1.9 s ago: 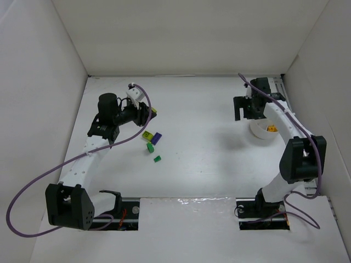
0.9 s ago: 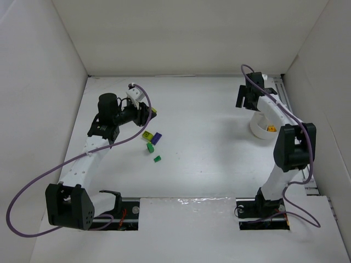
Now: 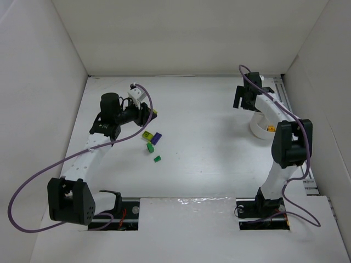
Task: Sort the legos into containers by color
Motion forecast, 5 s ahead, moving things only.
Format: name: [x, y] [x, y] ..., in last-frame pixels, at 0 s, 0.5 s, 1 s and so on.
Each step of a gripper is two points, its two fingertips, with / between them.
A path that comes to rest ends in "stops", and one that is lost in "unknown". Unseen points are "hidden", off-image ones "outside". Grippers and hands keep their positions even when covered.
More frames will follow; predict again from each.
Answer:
lime green lego brick: [154, 112] [154, 112] [154, 112] [154, 112] [154, 112] [159, 114] [162, 114] [162, 113] [163, 117] [164, 120] [165, 122]
robot's left gripper: [152, 110]/[156, 114] [152, 110]/[156, 114] [152, 110]/[156, 114] [152, 110]/[156, 114] [153, 110]/[156, 113] [160, 113]/[162, 117] [166, 112]/[167, 115] [165, 110]/[165, 110] [165, 115]/[165, 115] [167, 119]/[166, 119] [167, 120]/[167, 121]
robot's right gripper: [240, 107]/[257, 110] [237, 115]/[255, 116] [239, 120]/[257, 118] [246, 127]/[263, 124] [247, 128]/[264, 123] [240, 106]/[256, 93] [211, 119]/[221, 108] [188, 124]/[196, 104] [174, 127]/[180, 107] [165, 131]/[170, 111] [162, 130]/[165, 113]

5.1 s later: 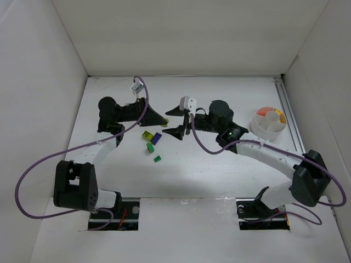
lime green lego brick: [165, 123] [165, 123] [167, 121] [217, 124] [258, 126] hidden hidden hidden hidden hidden hidden
robot's left gripper: [167, 121]/[167, 121] [167, 121]/[167, 121] [167, 121]/[167, 122] [156, 111]/[159, 114] [143, 99]/[156, 103] [140, 100]/[155, 102] [140, 100]/[154, 103] [141, 100]/[156, 102] stops
robot's right gripper: [161, 130]/[164, 114] [161, 126]/[163, 118] [163, 125]/[166, 117] [204, 117]/[209, 110] [255, 129]/[262, 126] [256, 131]/[264, 130] [266, 124]/[274, 125] [268, 123]/[275, 123] [271, 125]/[277, 125] [274, 123]/[280, 123] [272, 122]/[282, 123]

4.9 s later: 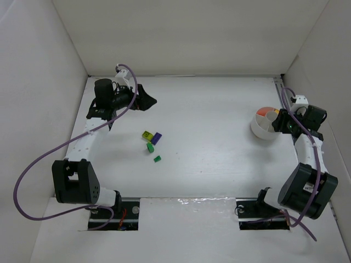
lime green lego brick: [148, 135] [148, 135] [148, 135] [148, 135] [148, 135] [148, 136] [149, 137] [148, 131] [164, 115] [178, 113] [182, 115]
robot's left gripper: [142, 97]/[156, 100] [142, 99]/[156, 103] [134, 118]/[148, 127] [130, 124]/[141, 138] [139, 124]/[138, 138] [148, 126]/[144, 138] [151, 134]/[148, 141] [148, 132]/[148, 137] [165, 111]/[166, 117] [178, 109]/[180, 114] [181, 112]/[182, 117]
robot's right gripper: [273, 123]/[281, 123] [268, 122]/[285, 122] [238, 118]/[252, 110] [202, 119]/[213, 108] [217, 116]/[229, 108] [225, 114]/[238, 106] [224, 116]/[237, 108] [217, 116]/[228, 111] [206, 109]/[213, 111] [190, 107]/[196, 109] [183, 109]/[190, 111]

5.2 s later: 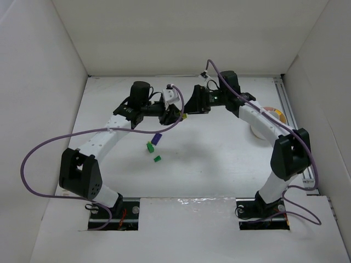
lime green lego brick: [183, 116] [183, 117] [183, 117] [196, 116] [258, 110] [281, 121] [282, 128] [280, 127] [279, 127] [276, 129] [275, 129]
robot's left gripper: [181, 113]/[183, 118] [181, 114]/[182, 119] [179, 110]/[183, 122] [168, 110]/[177, 128] [154, 107]/[166, 122] [155, 106]/[168, 119] [156, 104]/[169, 115] [156, 103]/[169, 114] [156, 103]/[169, 114] [156, 103]/[169, 114] [147, 107]/[162, 116]
robot's right gripper: [181, 111]/[187, 113] [177, 115]/[180, 116] [177, 115]/[179, 115] [184, 115]/[187, 114] [261, 108]/[265, 109] [280, 119]/[284, 120] [285, 125]/[288, 127] [282, 121]/[285, 124] [281, 122]/[284, 125] [279, 119]/[283, 124] [254, 110]/[259, 111]

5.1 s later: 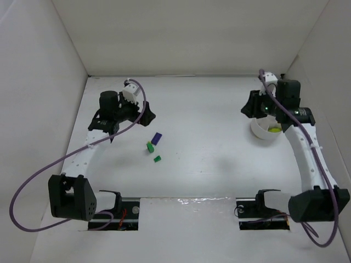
large dark green lego brick: [150, 147] [150, 147] [150, 147] [150, 147] [152, 146] [157, 124] [168, 111] [170, 107] [170, 107] [173, 108] [174, 109]
robot's left gripper: [140, 108]/[155, 115] [135, 133]/[146, 144] [141, 142]/[149, 153] [146, 143]/[151, 151] [149, 144]/[152, 148] [155, 120]/[158, 126] [166, 109]/[168, 115] [168, 106]/[170, 111] [168, 106]/[171, 112] [172, 107]/[175, 112] [172, 108]/[175, 114]
robot's right gripper: [242, 110]/[248, 109] [227, 115]/[240, 110] [230, 114]/[243, 110] [232, 114]/[245, 109] [229, 114]/[242, 110] [217, 112]/[223, 112] [199, 111]/[199, 113] [186, 107]/[184, 110] [180, 108]/[178, 111] [176, 109]/[174, 112] [176, 110]/[175, 111]

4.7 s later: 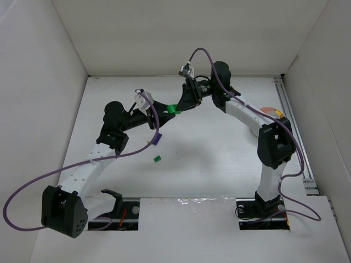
large dark green lego brick: [174, 109] [174, 110] [214, 104] [235, 102] [252, 107] [264, 115] [267, 119] [262, 118] [264, 117] [262, 121] [262, 126]
robot's left gripper: [172, 107]/[175, 113] [171, 108]/[175, 114] [158, 105]/[171, 122] [157, 109]/[170, 125] [157, 111]/[170, 127] [160, 112]/[171, 127] [160, 112]/[171, 127] [158, 110]/[171, 123] [156, 109]/[170, 122] [156, 108]/[170, 121] [154, 113]/[168, 125]
robot's right gripper: [176, 110]/[174, 112] [176, 110]/[175, 111] [214, 101]/[213, 103] [231, 101]/[231, 103] [250, 108]/[254, 108] [264, 113]/[269, 111] [265, 120]/[269, 118] [260, 120]/[264, 118] [262, 118]/[266, 116] [262, 119]/[266, 116] [259, 116]/[267, 112]

